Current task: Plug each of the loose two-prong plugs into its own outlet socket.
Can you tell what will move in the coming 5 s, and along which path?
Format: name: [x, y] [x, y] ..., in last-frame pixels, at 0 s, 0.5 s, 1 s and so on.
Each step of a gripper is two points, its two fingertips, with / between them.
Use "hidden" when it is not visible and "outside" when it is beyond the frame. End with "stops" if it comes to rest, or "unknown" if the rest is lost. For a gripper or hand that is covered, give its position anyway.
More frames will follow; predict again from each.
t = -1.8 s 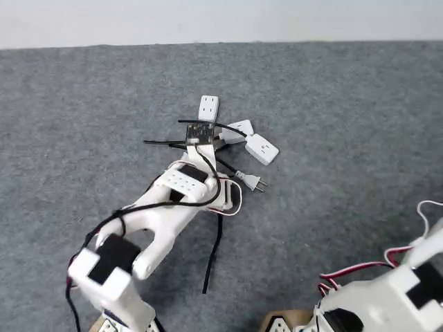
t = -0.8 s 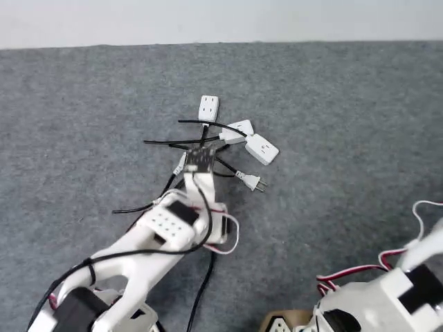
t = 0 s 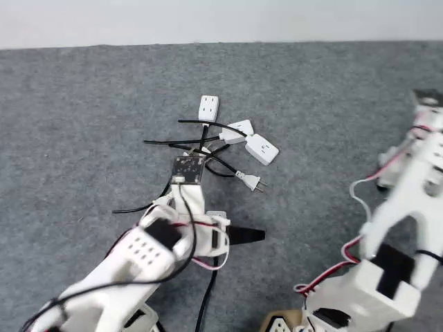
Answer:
white two-prong plug with black cord: [230, 168] [230, 168] [230, 168] [230, 168] [230, 168] [230, 163] [236, 149] [241, 137] [214, 156] [200, 165] [205, 158]
white two-prong plug with black cord: [181, 183] [180, 184] [179, 185] [179, 186] [179, 186] [180, 184] [180, 177] [174, 172] stops
left gripper: [199, 235]/[264, 235] [176, 238]/[220, 239] [153, 240]/[177, 242] [141, 241]/[154, 244] [141, 241]/[154, 244] [141, 241]/[154, 244] [144, 237]/[155, 240] [151, 224]/[159, 227] [152, 223]/[160, 227] stops
right gripper: [381, 184]/[401, 188] [324, 185]/[342, 181] [267, 185]/[283, 174] [237, 185]/[251, 172] [238, 184]/[249, 173] [241, 180]/[250, 169] [247, 171]/[257, 162] [250, 171]/[261, 164] [228, 189]/[238, 180] [214, 197]/[223, 189] [213, 192]/[224, 185]

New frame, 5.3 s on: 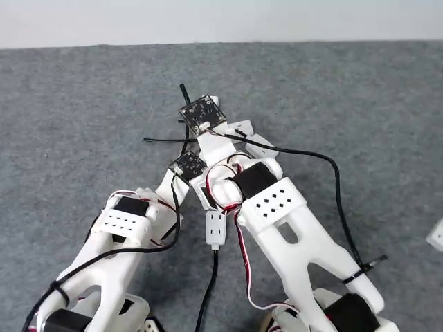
white outlet socket with black cord: [214, 248] [214, 248] [214, 248] [214, 248] [215, 249] [221, 254] [224, 257] [224, 258] [224, 263] stops
white two-prong plug with black cord: [204, 158] [212, 169] [209, 177] [223, 182] [225, 185] [217, 197] [213, 202] [211, 200] [217, 191] [219, 187] [218, 186]
left gripper: [154, 222]/[161, 227] [155, 220]/[162, 225] [156, 216]/[161, 223] [149, 217]/[156, 222] [147, 217]/[155, 221] [141, 217]/[148, 221] [134, 217]/[141, 220] stops
right gripper: [212, 192]/[223, 185] [218, 201]/[229, 195] [215, 207]/[226, 200] [215, 205]/[228, 202] [216, 208]/[228, 205] [216, 222]/[227, 215] [216, 227]/[227, 219] [215, 227]/[226, 218] [213, 223]/[228, 211] [214, 215]/[230, 205] [215, 210]/[230, 203]

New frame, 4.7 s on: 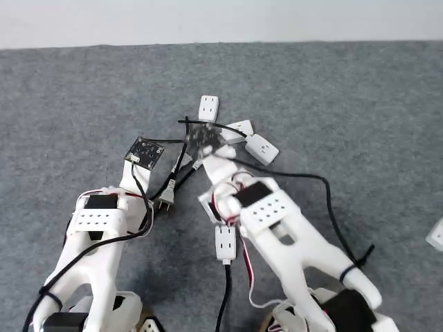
white two-prong plug with black cord: [219, 183] [218, 188] [220, 191] [222, 192] [224, 185] [226, 177] [226, 182] [226, 188] [226, 195] [226, 204] [224, 213]
left gripper: [132, 217]/[140, 220] [132, 217]/[140, 220] [132, 217]/[140, 220] [132, 217]/[140, 220] [138, 219]/[145, 223] [146, 223]/[153, 228] stops
right gripper: [215, 210]/[230, 202] [214, 210]/[230, 204] [216, 211]/[231, 205] [219, 211]/[233, 205] [224, 208]/[237, 202] [230, 206]/[243, 199] [230, 210]/[242, 204] [229, 215]/[241, 208] [229, 221]/[240, 214] [228, 230]/[240, 223] [226, 240]/[237, 232]

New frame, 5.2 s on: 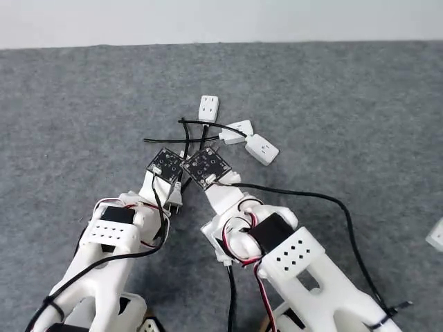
white outlet socket with black cord: [227, 263] [227, 263] [227, 263] [227, 263] [227, 261] [227, 260] [227, 260] [228, 259] [221, 223] [223, 215] [223, 222]
white two-prong plug with black cord: [219, 216] [224, 212] [221, 215] [222, 217] [236, 207] [282, 202] [307, 201] stops
left gripper: [145, 224]/[152, 229] [145, 224]/[152, 229] [145, 224]/[152, 229] [144, 226]/[150, 231] [143, 226]/[150, 231] [182, 243]/[192, 249] [218, 240]/[240, 251] [222, 237]/[244, 245] [217, 204]/[239, 208] [218, 196]/[239, 199] [219, 202]/[241, 206]
right gripper: [222, 243]/[233, 234] [226, 239]/[237, 232] [225, 244]/[236, 237] [227, 244]/[238, 237] [238, 235]/[250, 229] [277, 227]/[290, 224] [298, 223]/[312, 223] stops

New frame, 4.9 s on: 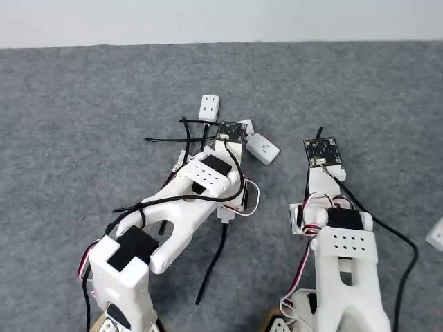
white two-prong plug with black cord: [306, 201] [306, 205] [306, 205] [306, 205] [306, 205] [306, 205] [305, 204] [276, 196] [246, 188] [226, 194] [223, 190]
left gripper: [219, 201]/[240, 205] [218, 203]/[244, 208] [181, 231]/[196, 237] [136, 245]/[149, 249] [135, 246]/[147, 252] [135, 246]/[147, 252] [135, 246]/[147, 252] [152, 232]/[162, 238] [168, 217]/[177, 224] [171, 216]/[180, 223] [165, 213]/[174, 219]
right gripper: [298, 223]/[311, 223] [296, 223]/[316, 223] [309, 223]/[330, 225] [300, 222]/[322, 222] [297, 225]/[316, 222] [298, 224]/[314, 221] [300, 223]/[313, 221] [278, 223]/[290, 218] [255, 223]/[267, 216] [239, 228]/[250, 219] [232, 222]/[243, 214]

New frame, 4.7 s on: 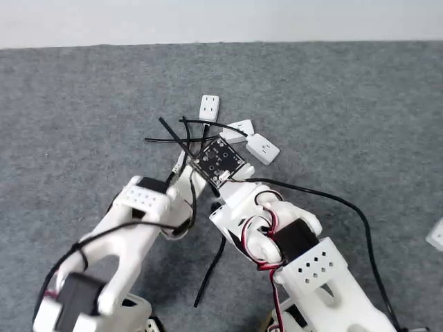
white two-prong plug with black cord: [217, 196] [227, 186] [237, 176] [243, 170] [244, 173] [242, 173] [241, 172] [240, 173] [239, 177] [238, 181] [234, 182]
left gripper: [172, 215]/[181, 223] [160, 212]/[170, 217] [148, 209]/[159, 212] [141, 207]/[152, 208] stops
right gripper: [233, 230]/[243, 220] [232, 216]/[243, 210] [232, 203]/[243, 199] [231, 196]/[244, 194] [232, 198]/[244, 196] [231, 198]/[243, 195] [230, 198]/[242, 195] [229, 198]/[241, 195] [227, 202]/[239, 198] [225, 205]/[237, 200] [224, 206]/[235, 200]

